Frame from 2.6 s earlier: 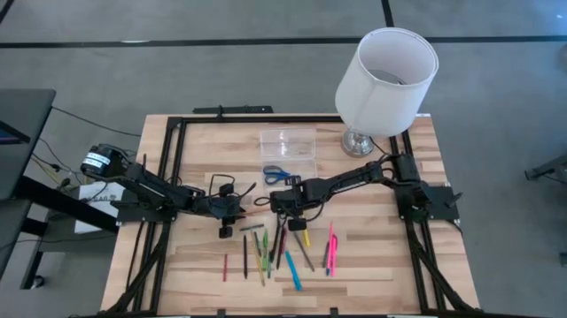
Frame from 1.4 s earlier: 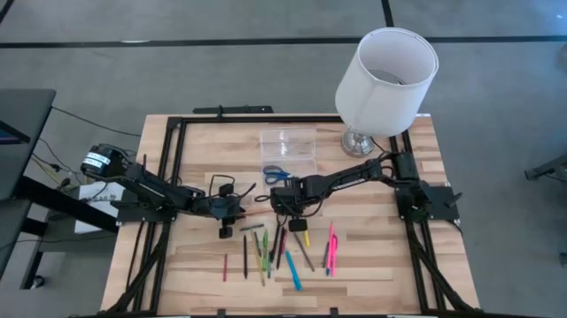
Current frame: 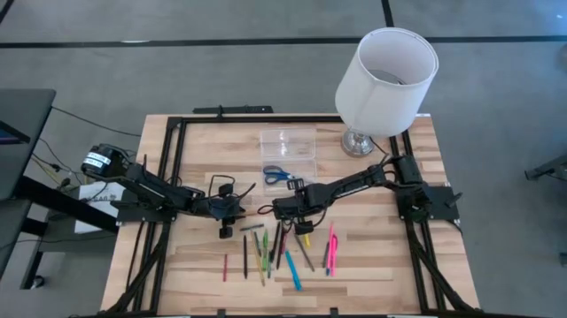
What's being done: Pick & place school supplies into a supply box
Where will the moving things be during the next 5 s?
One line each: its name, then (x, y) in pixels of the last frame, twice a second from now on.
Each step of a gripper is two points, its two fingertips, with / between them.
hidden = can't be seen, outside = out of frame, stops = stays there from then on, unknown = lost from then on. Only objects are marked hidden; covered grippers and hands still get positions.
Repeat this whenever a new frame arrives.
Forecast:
robot's right gripper: (294, 206)/(294, 206) (292, 207)/(292, 205) (292, 209)/(292, 203) (289, 209)/(289, 205) (287, 211)/(286, 208) (284, 210)/(284, 210) (284, 209)/(284, 209) (275, 208)/(275, 208) (273, 210)/(273, 210) stops

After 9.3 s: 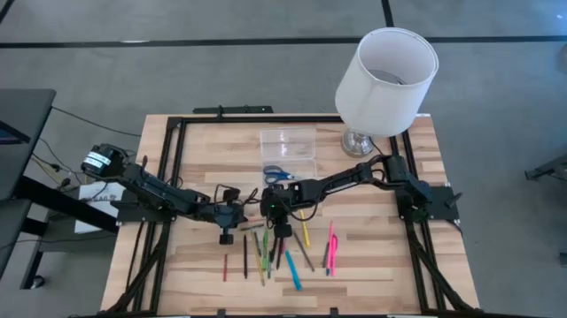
orange pencil: (248, 219) (247, 219) (247, 219) (247, 219) (245, 218) (245, 215) (263, 194) (279, 183) (291, 175) stops
robot's left gripper: (249, 220)/(249, 220) (245, 213)/(245, 213) (243, 210)/(243, 210) (239, 206)/(239, 206) (238, 204)/(238, 204) (235, 202)/(235, 202) (229, 195)/(229, 195) (228, 196)/(228, 196) (226, 190)/(226, 190) stops
robot's right gripper: (271, 218)/(270, 212) (272, 218)/(271, 213) (271, 217)/(271, 216) (270, 214)/(270, 214) (255, 214)/(255, 214) (255, 206)/(255, 206) (270, 185)/(270, 185) (284, 171)/(284, 171) (295, 173)/(295, 173) stops

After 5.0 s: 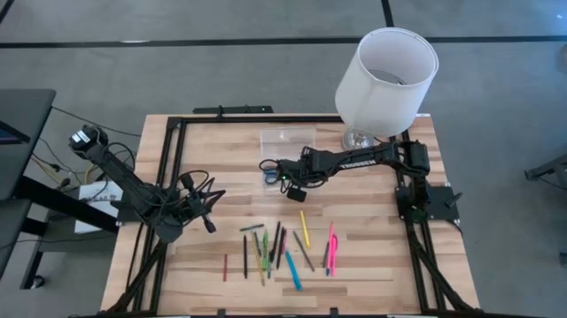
short teal pencil: (252, 227) (252, 227) (252, 227) (252, 227) (252, 226) (252, 225) (252, 223) (251, 219) (254, 212) (268, 191) (277, 177)
robot's left gripper: (226, 191)/(226, 191) (230, 208)/(230, 208) (233, 226)/(233, 226) (249, 223)/(249, 228) (255, 220)/(255, 227) (253, 219)/(253, 225) (252, 219)/(252, 220) (250, 219)/(250, 219) (253, 209)/(253, 209) (270, 182)/(270, 183) (280, 172)/(280, 173)
robot's right gripper: (297, 176)/(299, 172) (297, 186)/(299, 181) (313, 204)/(314, 198) (318, 222)/(318, 216) stops

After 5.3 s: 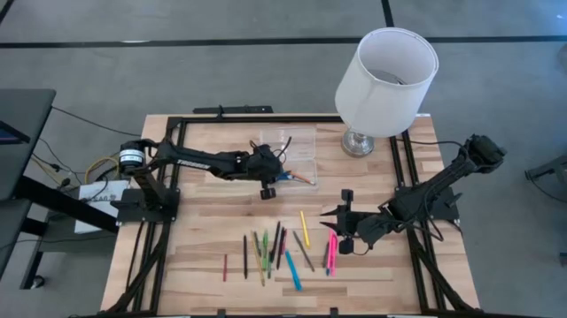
pink mechanical pencil: (330, 248) (330, 248) (330, 248) (330, 248) (330, 248) (330, 248) (330, 248) (323, 250) (319, 250) stops
short dark green pencil: (325, 254) (325, 254) (325, 254) (325, 254) (325, 254) (325, 254) (325, 254) (319, 255) (315, 256) stops
robot's left gripper: (280, 172)/(280, 173) (278, 169)/(280, 176) (264, 196)/(265, 204) (252, 224)/(253, 233) stops
robot's right gripper: (320, 221)/(320, 215) (320, 216)/(321, 210) (321, 219)/(322, 213) (329, 242)/(330, 237) (327, 248)/(329, 244) (331, 257)/(335, 253) (333, 258)/(336, 254) (333, 259)/(337, 255) (334, 258)/(337, 254) (332, 255)/(335, 251) (335, 251)/(335, 250)

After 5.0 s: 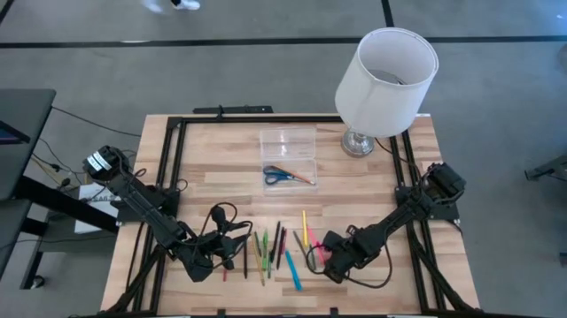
pink pen: (329, 254) (326, 240) (324, 225) (310, 206) (297, 177) (297, 169) (298, 171) stops
robot's left gripper: (249, 225)/(251, 233) (249, 225)/(251, 233) (249, 225)/(250, 233) (248, 224)/(249, 232) (248, 224)/(249, 232) (246, 223)/(247, 231) (246, 223)/(247, 231) (246, 223)/(247, 231) (245, 222)/(247, 230) (244, 234)/(246, 243) (230, 250)/(231, 257)
robot's right gripper: (335, 251)/(335, 250) (332, 245)/(332, 244) (329, 225)/(329, 224) (315, 206)/(315, 206) (297, 175)/(297, 175) (298, 170)/(299, 169) (302, 171)/(302, 170) (299, 174)/(301, 171) (297, 183)/(300, 178) (313, 209)/(316, 203) (334, 222)/(338, 217)

